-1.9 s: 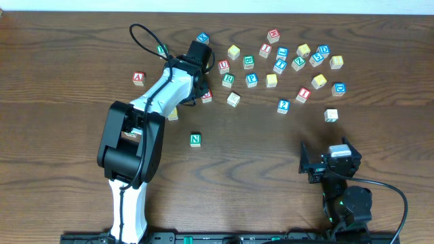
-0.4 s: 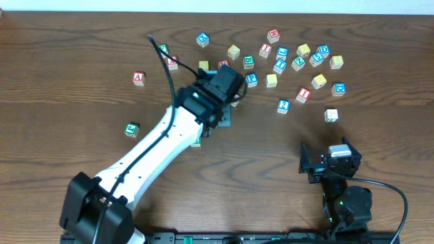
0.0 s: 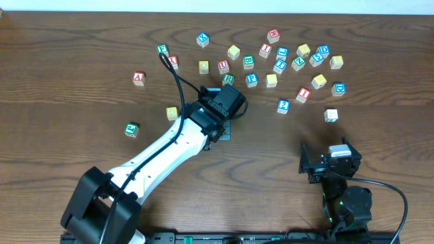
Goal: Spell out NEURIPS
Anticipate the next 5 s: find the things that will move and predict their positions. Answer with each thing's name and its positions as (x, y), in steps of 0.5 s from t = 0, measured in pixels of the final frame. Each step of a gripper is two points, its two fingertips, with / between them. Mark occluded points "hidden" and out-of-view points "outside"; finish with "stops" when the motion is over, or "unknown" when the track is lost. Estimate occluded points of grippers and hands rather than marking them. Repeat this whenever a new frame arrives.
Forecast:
robot's left gripper: (206, 127)/(214, 127) (203, 136)/(210, 136) (204, 135)/(212, 135) (204, 138)/(212, 138) (207, 138)/(215, 139) (207, 140)/(215, 140) (205, 141)/(213, 141) (204, 141)/(212, 142) (203, 141)/(212, 142) stops

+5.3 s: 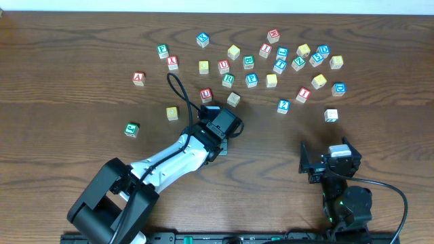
robot's left gripper: (201, 140)/(215, 141) (202, 137)/(216, 138) (204, 121)/(220, 122) (194, 83)/(211, 83) (193, 80)/(211, 79) (194, 75)/(212, 75) (192, 72)/(211, 71) (202, 82)/(220, 80) (195, 89)/(212, 86) (196, 92)/(211, 89) (197, 96)/(212, 93)

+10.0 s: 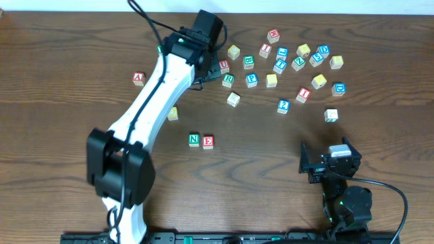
robot's left gripper: (198, 74)/(206, 72) (214, 83)/(223, 84) (222, 103)/(231, 105) (230, 123)/(238, 125) (228, 136)/(236, 137) (229, 137)/(237, 138) (230, 136)/(237, 137) (226, 140)/(233, 140) (225, 140)/(232, 140) (223, 141)/(230, 141) (221, 140)/(229, 140)

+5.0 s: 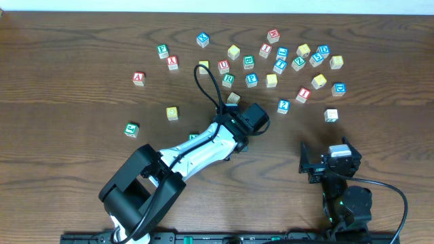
robot's left gripper: (221, 140)/(229, 140) (220, 141)/(228, 141) (220, 141)/(228, 141) (218, 141)/(226, 140) (215, 143)/(226, 143) (215, 143)/(227, 143) (215, 142)/(228, 143) (217, 139)/(230, 139) (215, 136)/(228, 137) (210, 115)/(224, 115) (190, 103)/(205, 102)

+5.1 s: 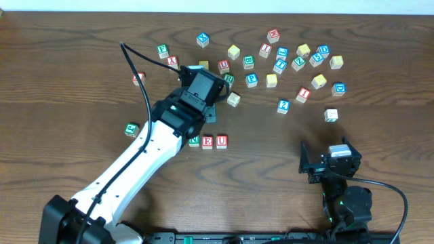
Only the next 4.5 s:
robot's left gripper: (188, 102)/(203, 102) (184, 99)/(199, 99) (182, 75)/(205, 79) (193, 66)/(217, 74) (206, 68)/(228, 77) (216, 75)/(236, 85) (225, 73)/(244, 83) (223, 76)/(240, 86) (213, 71)/(231, 79) (217, 76)/(234, 84)

